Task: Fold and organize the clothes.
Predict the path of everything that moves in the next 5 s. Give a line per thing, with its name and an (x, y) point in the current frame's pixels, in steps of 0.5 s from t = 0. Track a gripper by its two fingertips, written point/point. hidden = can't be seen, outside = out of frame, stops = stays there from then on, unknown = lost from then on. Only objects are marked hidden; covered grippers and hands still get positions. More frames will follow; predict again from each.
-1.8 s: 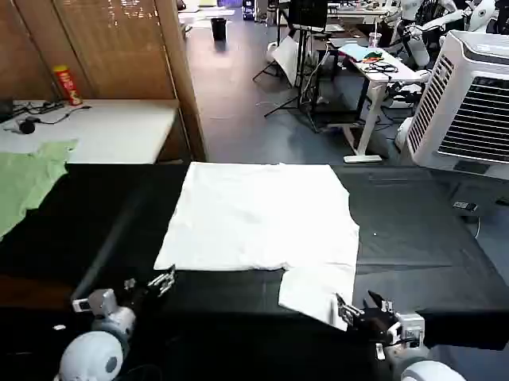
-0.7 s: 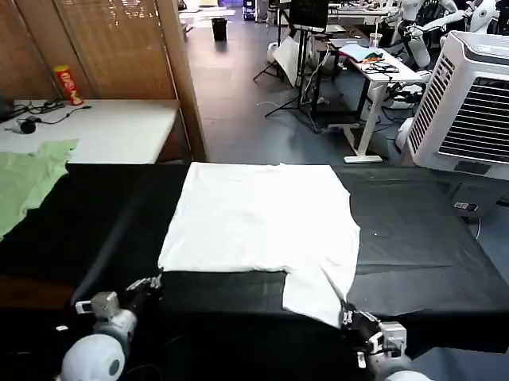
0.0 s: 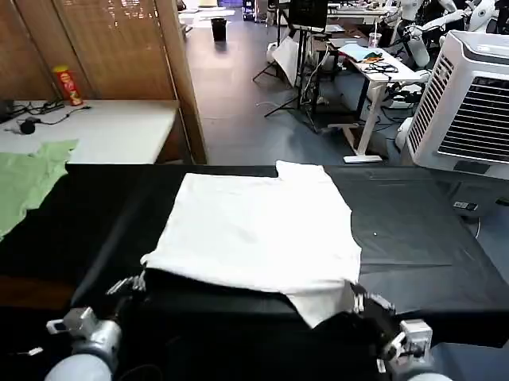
white T-shirt: (262, 234) (259, 217) (260, 215) (261, 214) (260, 214) (258, 218) (254, 229) (250, 241) (247, 249) stops
left gripper: (146, 265)/(143, 264) (153, 236)/(150, 235) (158, 229)/(155, 228) (165, 227)/(153, 228) (171, 235)/(148, 239) (163, 248)/(151, 250) (149, 264)/(146, 264) (142, 281)/(124, 281) (141, 286)/(109, 288) (155, 253)/(131, 254) (170, 220)/(152, 220)
right gripper: (349, 283)/(353, 283) (343, 236)/(347, 236) (337, 228)/(340, 229) (333, 233)/(346, 231) (333, 251)/(357, 247) (340, 261)/(353, 259) (350, 276)/(354, 274) (344, 290)/(360, 284) (334, 290)/(362, 280) (321, 250)/(344, 239) (308, 210)/(325, 199)

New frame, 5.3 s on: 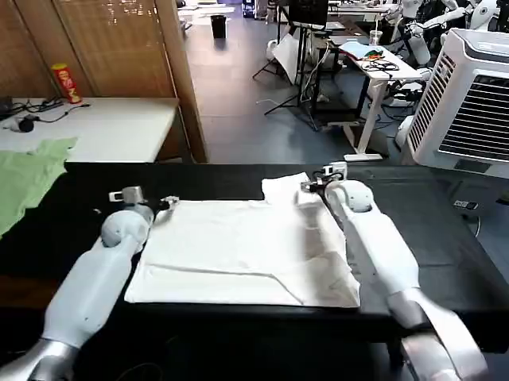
white T-shirt: (247, 249) (247, 249) (246, 249) (242, 248) (240, 260) (240, 267) (239, 268) (239, 268) (239, 266) (237, 263) (237, 262)
left gripper: (178, 200)/(165, 199) (173, 204)/(165, 201) (166, 204)/(163, 202) (155, 207)/(153, 205) (143, 232)/(141, 230) (136, 261)/(134, 258) (143, 258)/(134, 257) (154, 247)/(135, 249) (157, 239)/(138, 242) (150, 236)/(144, 236) (152, 235)/(135, 239)
right gripper: (301, 187)/(314, 175) (298, 193)/(308, 181) (307, 190)/(310, 185) (318, 192)/(319, 188) (331, 221)/(333, 217) (333, 246)/(336, 243) (327, 244)/(337, 240) (320, 235)/(339, 230) (319, 229)/(337, 225) (326, 229)/(332, 227) (322, 229)/(337, 227)

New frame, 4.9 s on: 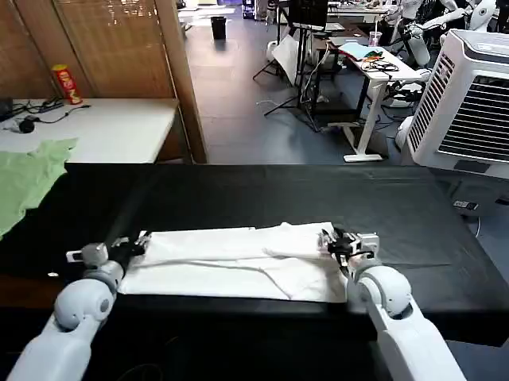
white T-shirt: (237, 262) (237, 262) (226, 261) (209, 260) (205, 260) (223, 260) (236, 260) (241, 260) stops
left gripper: (151, 233)/(137, 236) (153, 246)/(129, 250) (140, 251)/(119, 254) (116, 251)/(106, 252) (132, 250)/(128, 250) (208, 248)/(204, 248) (258, 242)/(254, 243) (284, 242)/(271, 243) (283, 241)/(253, 241) (228, 242)/(196, 242) (203, 244)/(170, 245)
right gripper: (322, 229)/(335, 227) (322, 229)/(346, 226) (323, 228)/(352, 224) (325, 227)/(355, 223) (330, 228)/(361, 224) (339, 233)/(371, 230) (341, 240)/(373, 237) (331, 241)/(361, 235) (314, 244)/(342, 233) (302, 246)/(331, 233) (287, 243)/(311, 235)

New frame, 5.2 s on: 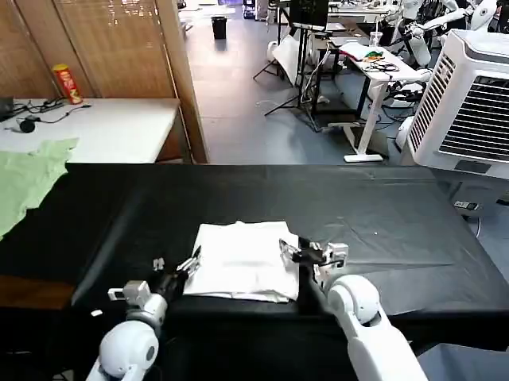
white T-shirt: (243, 260) (243, 260) (252, 256) (253, 255) (253, 255) (210, 247) (167, 239) (124, 231) (179, 243) (209, 253) (214, 256)
left gripper: (200, 245)/(169, 247) (199, 248)/(168, 248) (200, 249)/(169, 248) (216, 244)/(189, 250) (217, 249)/(210, 251) (186, 236)/(179, 237) (154, 223)/(149, 223) (122, 210)/(118, 209) (213, 233)/(195, 226) (245, 240)/(217, 230) (234, 239)/(202, 231)
right gripper: (280, 240)/(301, 237) (288, 240)/(293, 240) (292, 225)/(297, 225) (289, 223)/(314, 219) (293, 217)/(322, 210) (300, 220)/(330, 215) (307, 224)/(337, 219) (314, 227)/(344, 224) (299, 238)/(328, 235) (277, 246)/(303, 244) (259, 242)/(279, 243)

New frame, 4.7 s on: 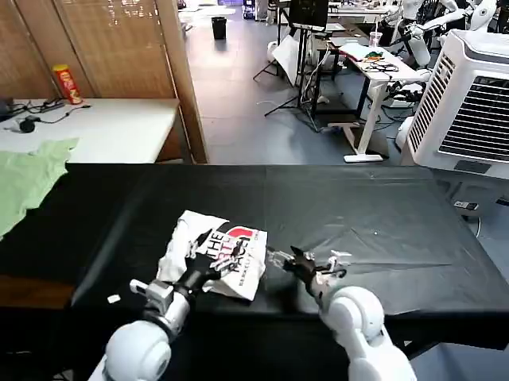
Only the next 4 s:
white T-shirt: (214, 256) (214, 256) (233, 246) (251, 238) stops
left gripper: (242, 238)/(212, 229) (228, 240)/(196, 233) (218, 241)/(181, 236) (214, 244)/(173, 239) (216, 248)/(178, 244) (214, 249)/(177, 246) (204, 261)/(164, 259) (192, 283)/(150, 281) (185, 303)/(142, 298)
right gripper: (266, 248)/(290, 246) (254, 239)/(272, 240) (271, 227)/(280, 227) (294, 217)/(303, 211) (291, 249)/(315, 236) (298, 258)/(325, 244) (312, 266)/(343, 255) (322, 284)/(357, 277) (325, 303)/(361, 297)

